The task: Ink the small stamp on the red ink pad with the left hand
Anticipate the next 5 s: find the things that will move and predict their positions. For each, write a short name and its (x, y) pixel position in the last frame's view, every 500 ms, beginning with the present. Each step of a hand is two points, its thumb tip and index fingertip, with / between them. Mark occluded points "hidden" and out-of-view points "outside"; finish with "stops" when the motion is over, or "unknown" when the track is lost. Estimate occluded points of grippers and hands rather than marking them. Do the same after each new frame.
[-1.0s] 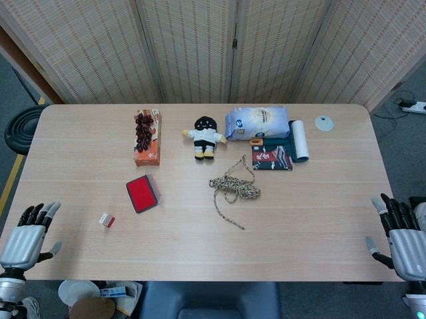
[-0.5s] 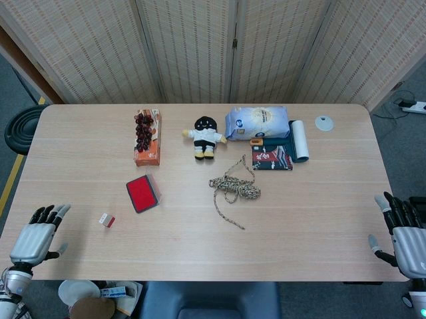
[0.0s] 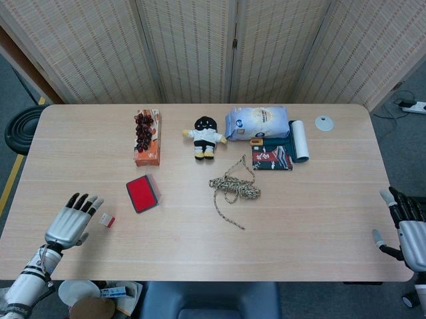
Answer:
small white and red stamp: (106, 220) (106, 220) (106, 220) (106, 220) (106, 220) (105, 221) (105, 220) (106, 213) (116, 205) (128, 200) (132, 198)
left robot hand: (87, 234)/(102, 199) (94, 228)/(108, 203) (95, 227)/(106, 203) (99, 228)/(108, 205) (103, 226)/(111, 205) (102, 226)/(110, 206) (101, 226)/(109, 207) (102, 220)/(109, 203) (113, 211)/(119, 196) (126, 206)/(133, 192) (132, 203)/(140, 190)
right robot hand: (375, 231)/(381, 191) (375, 227)/(382, 188) (377, 225)/(385, 187) (377, 228)/(384, 189) (380, 230)/(388, 190) (381, 230)/(389, 190) (381, 230)/(389, 189) (382, 228)/(390, 188) (385, 225)/(394, 185) (391, 223)/(401, 184) (394, 223)/(404, 183)

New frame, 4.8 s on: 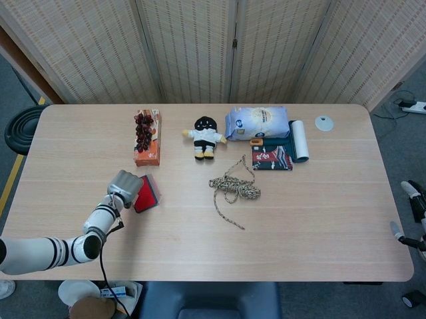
small white and red stamp: (132, 198) hidden hidden (122, 203) (112, 207) (105, 210) (106, 212) (107, 214) (111, 213) stops
left robot hand: (130, 204)/(138, 191) (135, 203)/(143, 190) (136, 203)/(144, 191) (127, 207)/(134, 195) (111, 213)/(117, 201) (103, 216)/(108, 204) (104, 218)/(109, 205) (105, 220)/(110, 207) (106, 221)/(115, 195) (96, 219)/(102, 186) (78, 222)/(79, 184)
right robot hand: (393, 223)/(403, 183) (396, 224)/(406, 183) (397, 224)/(407, 183) (394, 224)/(404, 184) (387, 226)/(395, 185) (383, 227)/(390, 186) (384, 227)/(390, 186) (384, 226)/(391, 186) (385, 226)/(393, 186) (384, 227)/(391, 187) (382, 227)/(389, 187)

